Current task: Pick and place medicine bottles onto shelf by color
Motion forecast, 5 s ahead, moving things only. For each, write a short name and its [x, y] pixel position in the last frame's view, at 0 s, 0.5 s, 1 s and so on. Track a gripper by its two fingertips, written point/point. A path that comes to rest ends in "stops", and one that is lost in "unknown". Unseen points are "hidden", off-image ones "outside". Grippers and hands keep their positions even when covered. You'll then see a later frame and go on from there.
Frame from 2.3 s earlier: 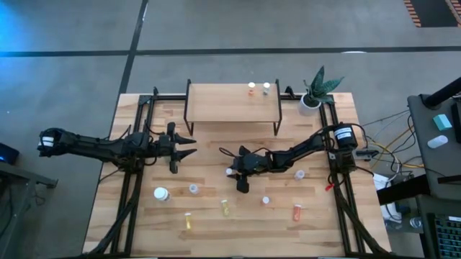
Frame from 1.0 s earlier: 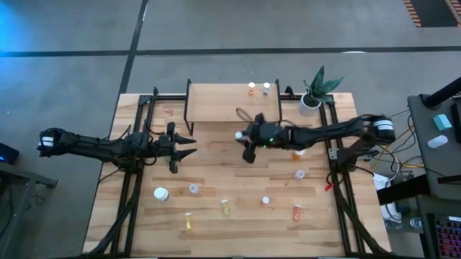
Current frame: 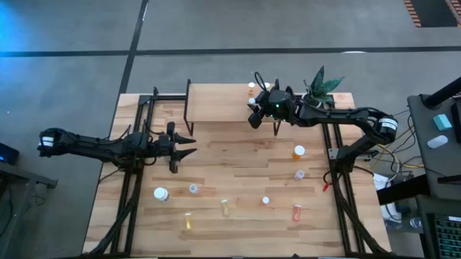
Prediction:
robot's right gripper: [248, 104]/[251, 100] [250, 100]/[253, 96] [250, 99]/[253, 96] [250, 100]/[253, 96] [249, 98]/[252, 95] [245, 97]/[248, 93] [247, 101]/[250, 97] [250, 99]/[253, 96] [248, 99]/[253, 94] [247, 98]/[253, 93] [246, 98]/[254, 89]

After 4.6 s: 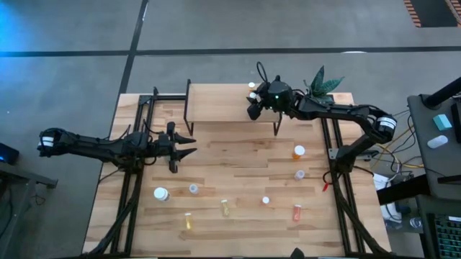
small yellow-green bottle with white cap: [225, 208] [225, 208] [225, 208] [225, 208] [225, 208] hidden hidden hidden hidden [228, 173] [233, 154]
robot's right gripper: [247, 97]/[253, 92] [249, 97]/[257, 88] [250, 141]/[254, 129] [238, 185]/[242, 173] [228, 198]/[234, 187] [224, 203]/[230, 193] [224, 207]/[230, 197] [230, 203]/[233, 195] [231, 198]/[232, 194] [227, 182]/[228, 178] [239, 138]/[242, 134]

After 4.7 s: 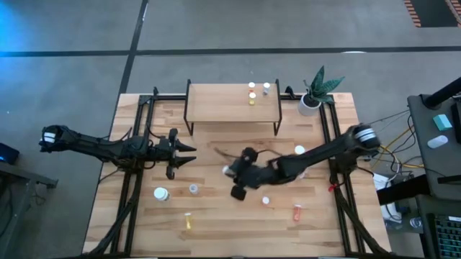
small yellow-green bottle with white cap: [228, 173] [237, 142] [247, 111] [252, 110] [255, 109] [252, 108] [250, 109] [251, 110] stops
robot's right gripper: [227, 171]/[229, 167] [248, 121]/[251, 117] [244, 111]/[247, 107] [246, 109]/[249, 106] [252, 108]/[255, 105] [249, 107]/[252, 104] [247, 108]/[250, 105] [248, 108]/[251, 106] [248, 108]/[252, 105] [248, 107]/[252, 103] [251, 105]/[257, 100]

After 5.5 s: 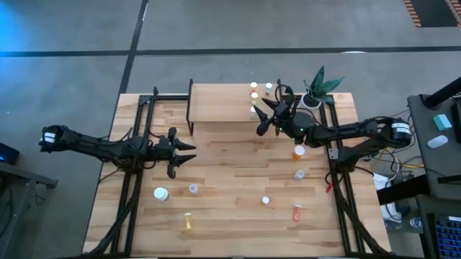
large white medicine bottle: [162, 194] [162, 194] [162, 194] hidden hidden [148, 211] [147, 219] [147, 229] [146, 234] [146, 237] hidden
robot's left gripper: [196, 149]/[196, 155] [198, 151]/[197, 158] [194, 177]/[193, 183] [186, 207]/[185, 214] [183, 208]/[187, 217] [186, 210]/[188, 222] [181, 211]/[183, 224] [154, 215]/[155, 229] [151, 217]/[150, 231] [150, 224]/[148, 238] [150, 228]/[150, 242]
robot's right gripper: [254, 106]/[262, 99] [258, 124]/[263, 115] [262, 131]/[266, 121] [262, 132]/[266, 122] [262, 135]/[265, 125] stops

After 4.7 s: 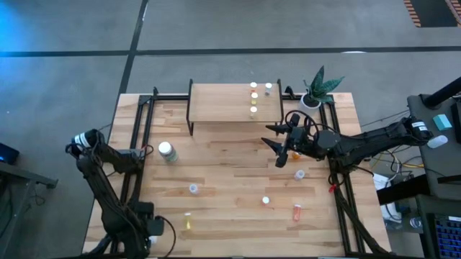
large white medicine bottle: [145, 238] hidden hidden hidden hidden [171, 214] [176, 181] [176, 145] [182, 121] [190, 101] [198, 80]
robot's left gripper: [150, 229]/[149, 242] [150, 227]/[149, 242] [150, 227]/[149, 243] [151, 226]/[150, 241] [154, 226]/[154, 236] [174, 214]/[174, 225] [182, 172]/[186, 184] [177, 129]/[185, 138] [201, 114]/[209, 124] [204, 80]/[213, 88] [197, 71]/[206, 76]

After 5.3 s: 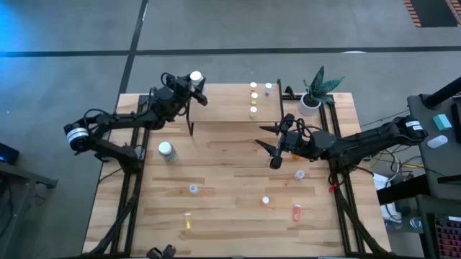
robot's left gripper: [196, 73]/[204, 78] [202, 74]/[210, 79] [198, 74]/[208, 80] [190, 75]/[202, 81] [182, 85]/[193, 94] [188, 113]/[195, 124] [187, 117]/[194, 129] [183, 124]/[189, 136] [178, 128]/[184, 139] [168, 135]/[174, 146] [163, 140]/[168, 151]

